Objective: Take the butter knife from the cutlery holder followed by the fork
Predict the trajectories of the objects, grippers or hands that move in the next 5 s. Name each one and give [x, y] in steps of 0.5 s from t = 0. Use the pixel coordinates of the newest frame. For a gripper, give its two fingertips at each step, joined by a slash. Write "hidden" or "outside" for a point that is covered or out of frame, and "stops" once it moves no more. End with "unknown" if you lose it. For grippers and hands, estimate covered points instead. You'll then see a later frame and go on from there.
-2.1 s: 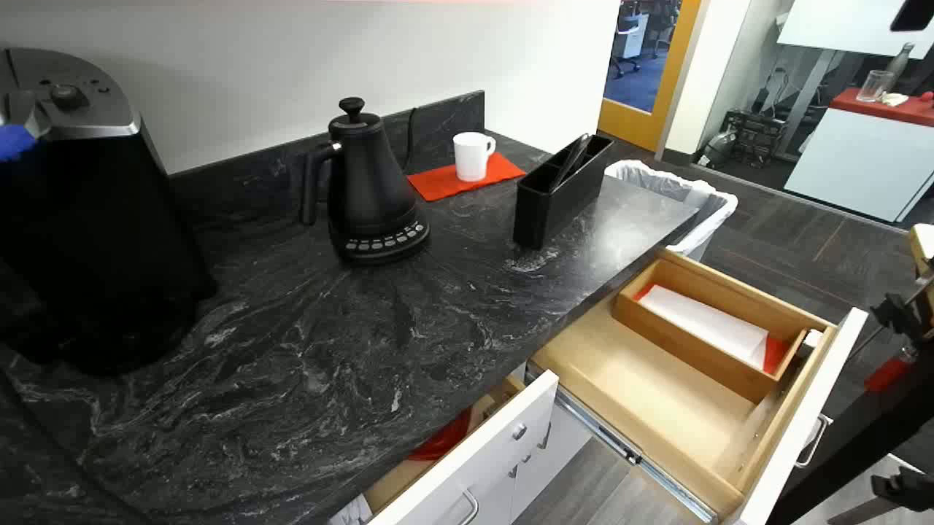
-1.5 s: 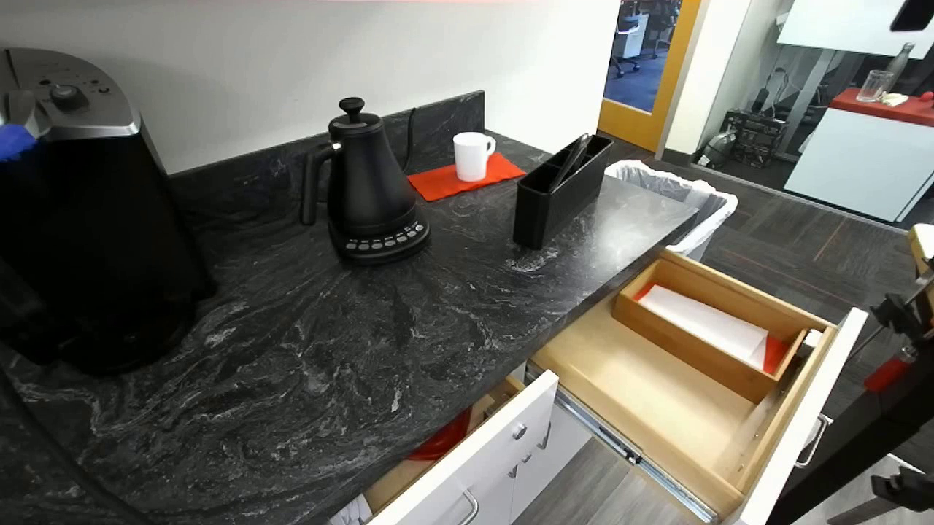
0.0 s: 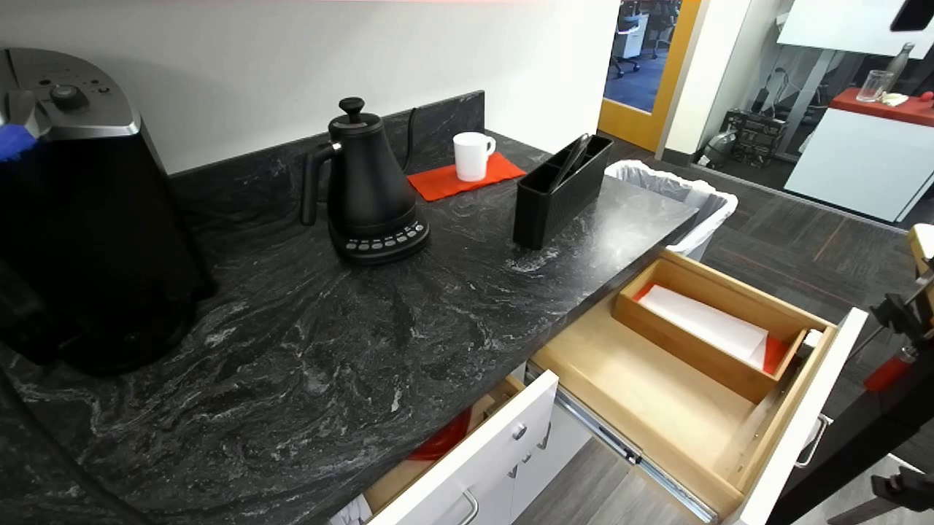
metal butter knife: [559, 178] [559, 178] [559, 178] [559, 178] [559, 178] [559, 178] [559, 178] [559, 178] [556, 177] [551, 176] [546, 162]
gripper: outside/[901, 25] outside/[871, 35] [761, 39]/[780, 78] [678, 64]/[708, 106] [640, 83]/[688, 126] [583, 87]/[616, 131] [555, 116]/[586, 157] [550, 130]/[581, 169] [551, 132]/[572, 158] [558, 142]/[563, 149] [556, 138]/[560, 143]

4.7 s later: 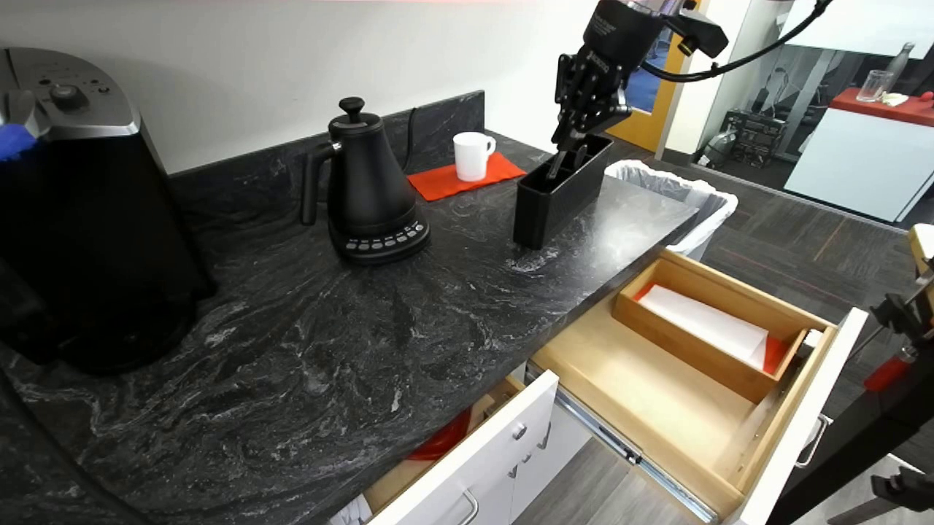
metal butter knife: [550, 176] [542, 150] [551, 94] [590, 59] [648, 71] [683, 116] [717, 162] [745, 201] [742, 222] [733, 235] [729, 237]
gripper: [558, 143]/[562, 148] [553, 114]/[556, 119] [565, 23]/[568, 29] outside [672, 2]/[673, 9] [714, 74]/[716, 80] [740, 127]/[741, 132] [737, 154]/[737, 159] [741, 178]/[741, 182] [731, 185]/[730, 189] [732, 190]/[731, 193]

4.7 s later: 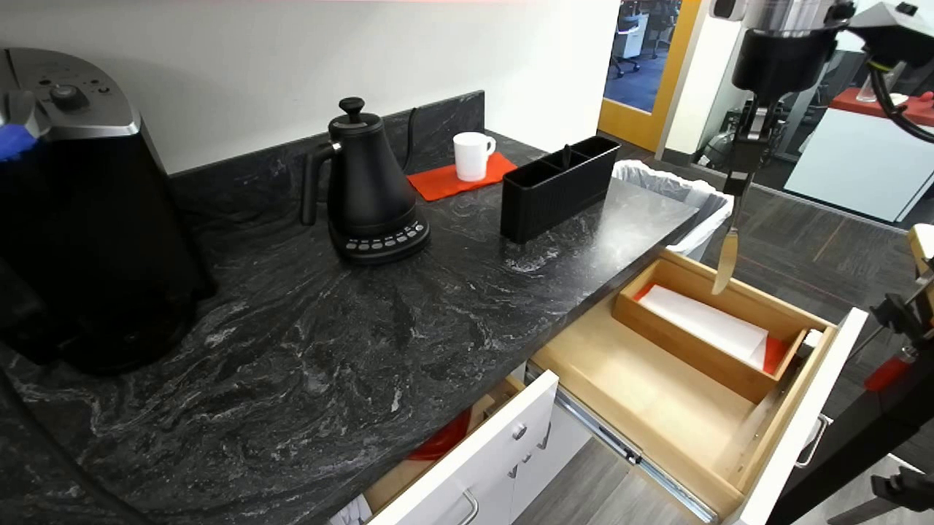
metal butter knife: [731, 238] [728, 237] [724, 236] [723, 237] [752, 262] [771, 281] [781, 292] [768, 296] [711, 318] [702, 329] [700, 331]
gripper: [732, 188]/[731, 192] [726, 186]/[725, 190] [721, 183]/[719, 187] [725, 189]/[723, 193] [748, 218]/[745, 221] [768, 243]/[765, 247] [772, 252]/[769, 255] [772, 252]/[769, 255] [776, 246]/[765, 257] [782, 234]/[760, 257] [782, 229]/[758, 253]

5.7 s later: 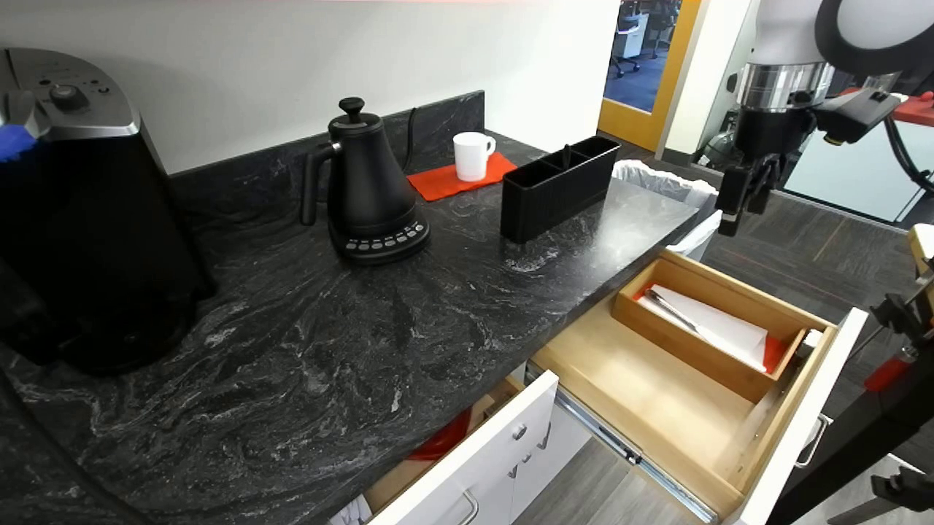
gripper: [753, 212]/[727, 233] [714, 189]/[687, 206] [684, 189]/[671, 215] [652, 169]/[651, 201] [626, 146]/[629, 181] [627, 138]/[629, 173] [619, 128]/[624, 166] [580, 162]/[598, 205] [541, 158]/[562, 201] [515, 139]/[537, 184] [513, 95]/[525, 139]

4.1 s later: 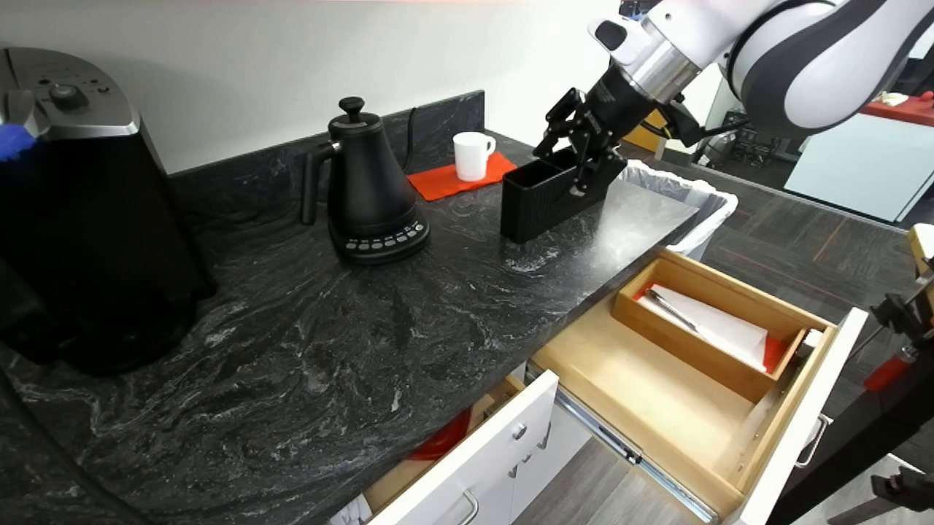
gripper: [538, 158]/[558, 200] [513, 135]/[534, 180] [516, 95]/[527, 138] [532, 122]/[543, 162] [530, 126]/[538, 166] [524, 107]/[529, 146] [536, 94]/[535, 130] [561, 112]/[559, 146] [571, 127]/[571, 161] [573, 137]/[573, 163] [565, 153]/[565, 162]

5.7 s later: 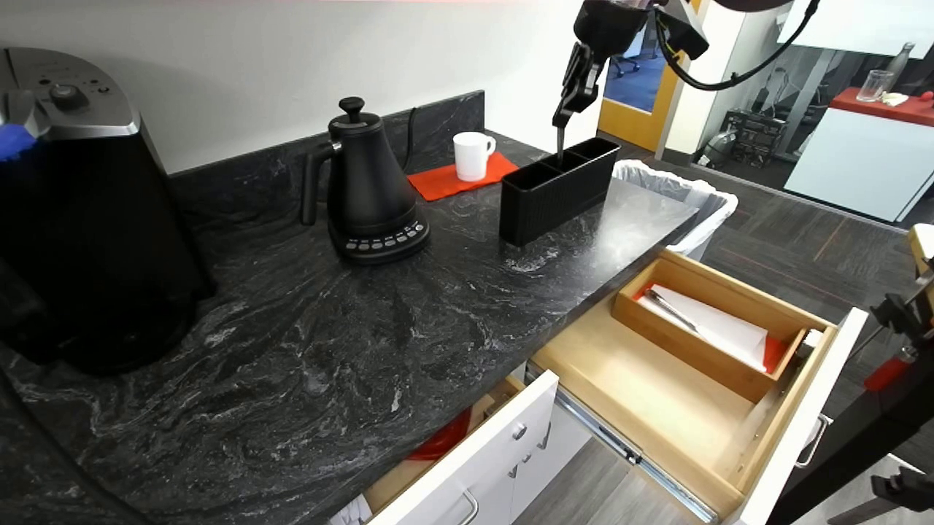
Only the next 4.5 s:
metal fork: [560, 160] [567, 100] [576, 68] [593, 63] [593, 95] [619, 109] [645, 124] [709, 145] [753, 187] [775, 211]
black cutlery holder: [556, 190] [553, 171] stops
gripper: [558, 122]/[558, 124] [567, 54]/[566, 56] [574, 20]/[574, 21] [591, 9]/[590, 11] [587, 48]/[587, 49] [605, 77]/[605, 79] [642, 74]/[642, 75] [716, 90]/[716, 91] [759, 135]/[758, 136] [778, 161]/[777, 162]

